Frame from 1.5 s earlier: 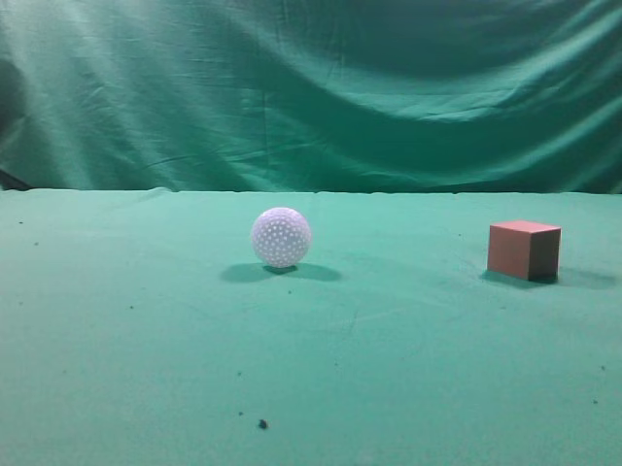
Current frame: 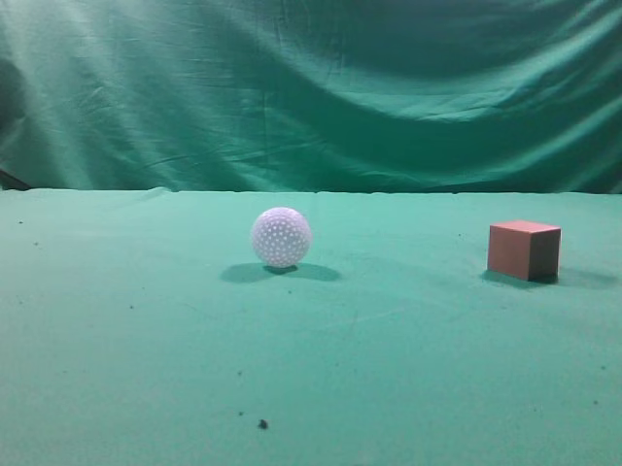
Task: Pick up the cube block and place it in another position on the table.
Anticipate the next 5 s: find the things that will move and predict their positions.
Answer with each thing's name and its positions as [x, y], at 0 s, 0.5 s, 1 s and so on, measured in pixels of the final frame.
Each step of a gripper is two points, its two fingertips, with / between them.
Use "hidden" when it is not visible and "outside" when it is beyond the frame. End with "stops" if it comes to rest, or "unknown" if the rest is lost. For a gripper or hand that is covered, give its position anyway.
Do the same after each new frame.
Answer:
red cube block: [524, 249] [524, 249] [524, 249] [524, 249] [494, 204] [536, 164] [530, 205] [529, 213] stops
black robot gripper: outside outside outside [486, 242]/[573, 224] [479, 222]/[531, 214] [520, 178]/[563, 174] [500, 207]/[563, 203] outside outside outside outside

